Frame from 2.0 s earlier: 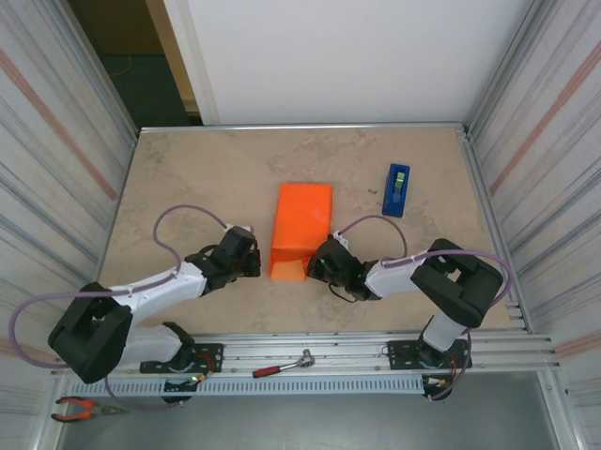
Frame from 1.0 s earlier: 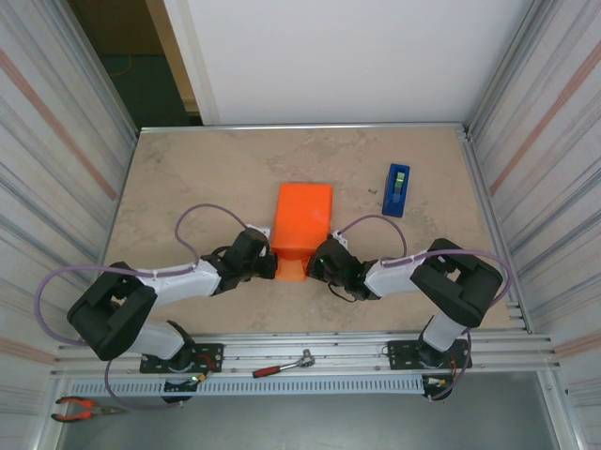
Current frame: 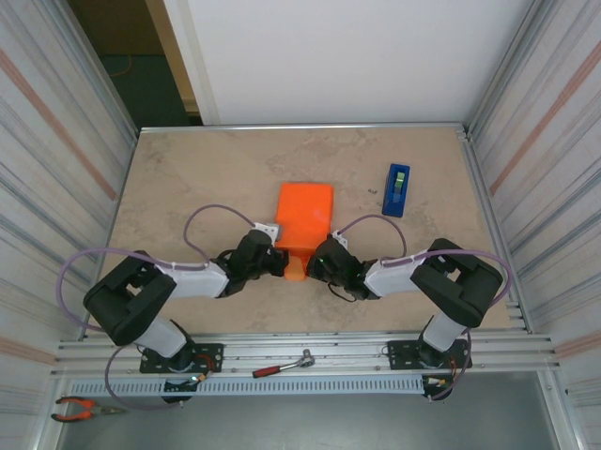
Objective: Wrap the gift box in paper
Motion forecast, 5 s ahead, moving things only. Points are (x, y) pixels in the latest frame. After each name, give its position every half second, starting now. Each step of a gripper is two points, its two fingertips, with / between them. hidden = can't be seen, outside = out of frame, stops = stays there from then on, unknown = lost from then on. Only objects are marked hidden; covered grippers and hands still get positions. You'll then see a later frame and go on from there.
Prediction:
robot's left gripper: (287, 254)/(288, 254) (289, 252)/(291, 252) (255, 265)/(271, 267) (258, 272)/(270, 273) (263, 270)/(270, 271) (274, 262)/(274, 262) (283, 255)/(284, 255) (288, 253)/(289, 253) (289, 256)/(298, 256) (276, 245)/(283, 246) (274, 264)/(274, 264)

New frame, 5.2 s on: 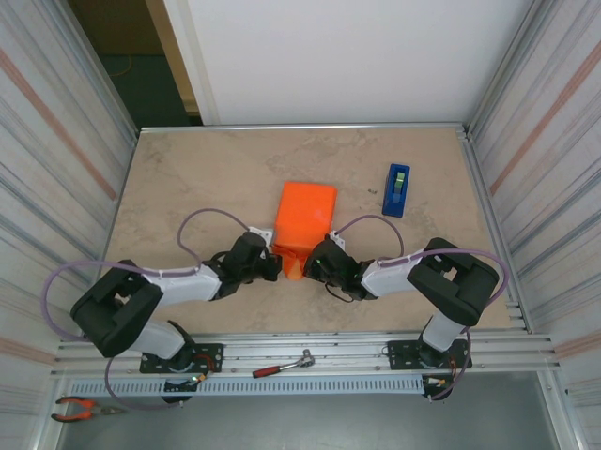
robot's left gripper: (280, 260)/(281, 260) (286, 255)/(287, 255) (281, 252)/(282, 252) (279, 256)/(280, 257) (282, 252)/(283, 252) (285, 271)/(286, 271) (260, 222)/(269, 223) (268, 227)/(282, 226) (278, 231)/(291, 230) (281, 231)/(295, 231) (287, 210)/(300, 213)
robot's right gripper: (307, 263)/(308, 264) (307, 263)/(308, 264) (307, 263)/(308, 264) (307, 263)/(308, 264) (307, 263)/(307, 263) (307, 264)/(307, 264) (333, 257)/(333, 257) (361, 242)/(361, 242) (337, 230)/(338, 230) (351, 232)/(352, 232) (349, 264)/(349, 264)

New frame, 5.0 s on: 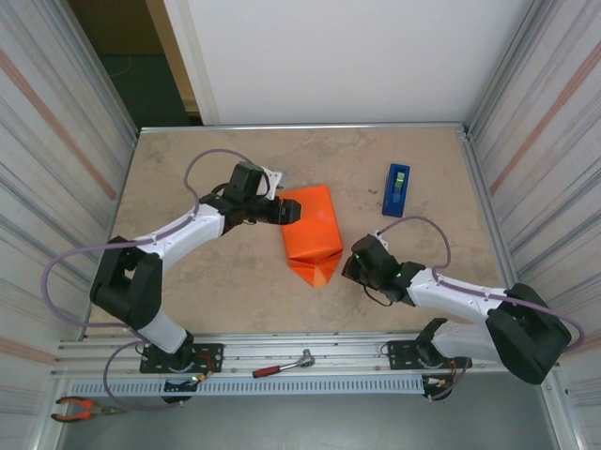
robot's left gripper: (287, 210)/(300, 212) (289, 218)/(303, 221) (289, 222)/(302, 225) (290, 226)/(303, 229) stops
robot's right gripper: (349, 264)/(349, 264) (341, 261)/(342, 262) (338, 258)/(338, 258) (337, 256)/(338, 257) (337, 252)/(338, 252) (330, 264)/(330, 264) (329, 267)/(330, 267) (328, 271)/(329, 271) (324, 268)/(324, 268) (314, 262)/(315, 262) (313, 263)/(313, 263)

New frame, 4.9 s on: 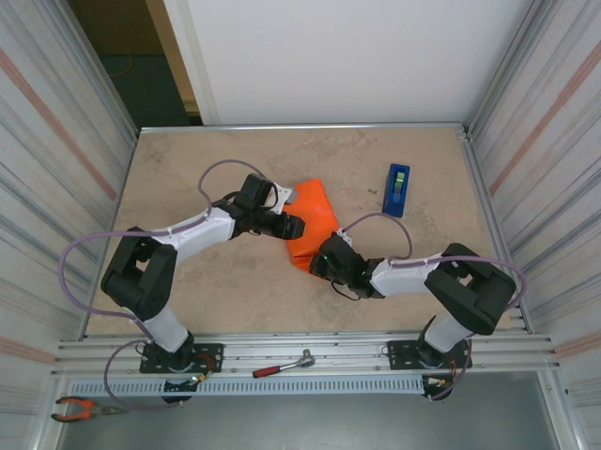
robot's left gripper: (292, 227)/(304, 231) (292, 227)/(304, 231) (292, 227)/(304, 231) (292, 227)/(304, 231) (292, 227)/(304, 231) (286, 223)/(299, 226) (274, 225)/(288, 228) (274, 247)/(288, 249) (282, 234)/(297, 237) (287, 225)/(302, 229) (287, 226)/(302, 230)
robot's right gripper: (313, 261)/(314, 261) (311, 272)/(311, 273) (336, 257)/(336, 257) (344, 260)/(345, 260) (330, 251)/(331, 251) (332, 256)/(340, 259) (333, 270)/(346, 274) (333, 270)/(338, 271) (341, 260)/(341, 260) (330, 265)/(330, 265) (330, 266)/(331, 267)

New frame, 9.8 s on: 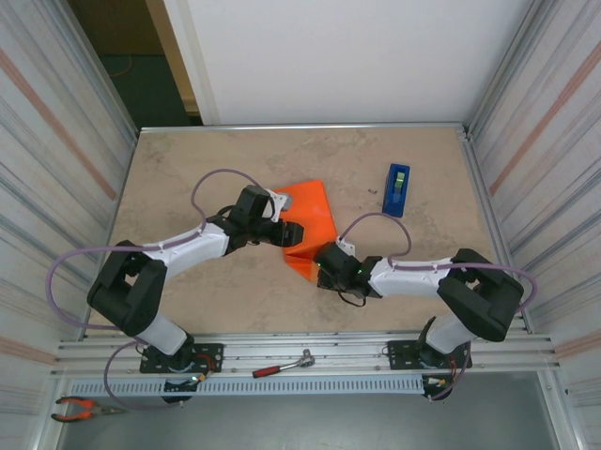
gift box in orange paper: (306, 228) (305, 228) (304, 224) (304, 224) (304, 223) (305, 221) (305, 219) (303, 213) stops
robot's left gripper: (288, 230)/(303, 234) (283, 226)/(297, 230) (283, 265)/(289, 268) (302, 289)/(308, 293) (309, 278)/(316, 282) (302, 260)/(311, 262) (300, 256)/(309, 258) (297, 253)/(307, 255) (283, 223)/(299, 232) (283, 229)/(298, 249) (297, 227)/(307, 254)
robot's right gripper: (324, 275)/(327, 276) (322, 271)/(323, 271) (325, 261)/(325, 261) (322, 260)/(323, 260) (322, 260)/(323, 260) (341, 262)/(350, 265) (329, 271)/(330, 271) (317, 250)/(317, 250) (311, 247)/(312, 247) stops

